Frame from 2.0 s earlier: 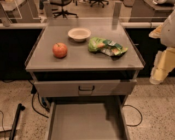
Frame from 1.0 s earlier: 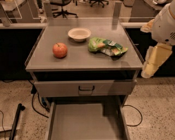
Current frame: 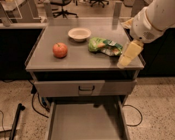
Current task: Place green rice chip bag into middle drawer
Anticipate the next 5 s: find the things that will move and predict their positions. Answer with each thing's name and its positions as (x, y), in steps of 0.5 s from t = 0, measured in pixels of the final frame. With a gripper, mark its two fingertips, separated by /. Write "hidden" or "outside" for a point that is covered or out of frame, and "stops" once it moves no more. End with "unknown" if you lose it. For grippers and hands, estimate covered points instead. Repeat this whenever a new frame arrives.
robot gripper: (120, 66)/(122, 25) (112, 62)/(117, 25) (106, 60)/(113, 27) (104, 59)/(113, 28) (104, 58)/(113, 29) (105, 57)/(113, 30) (108, 57)/(115, 32) (109, 59)/(115, 34) (110, 60)/(115, 36) (110, 57)/(113, 40) (109, 55)/(112, 44)

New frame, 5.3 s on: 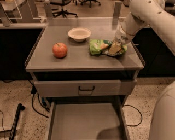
green rice chip bag: (107, 48) (109, 48) (115, 48) (124, 51) (126, 59) (125, 68) (122, 72) (117, 78) (111, 93) (106, 108) (100, 118)
robot gripper: (109, 53)/(111, 47) (112, 52)/(113, 46) (119, 51)/(120, 45) (128, 54)/(129, 46) (131, 63)/(131, 53) (129, 72)/(130, 61) (126, 76)/(127, 65) (122, 83)/(122, 72) (114, 98)/(115, 86) (109, 113)/(109, 100) (103, 121)/(103, 110)

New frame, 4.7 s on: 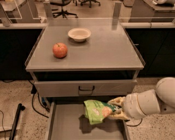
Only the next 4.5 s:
green rice chip bag: (104, 112) (99, 118) (98, 119) (98, 121) (99, 122) (100, 120) stops
robot gripper: (107, 116)/(108, 104) (102, 121)/(103, 110) (101, 121)/(101, 111) (101, 124)/(102, 114) (102, 126)/(103, 116) (101, 124)/(103, 115) (101, 122)/(102, 114) (100, 122)/(101, 113) (100, 125)/(101, 113) (100, 127)/(101, 112)

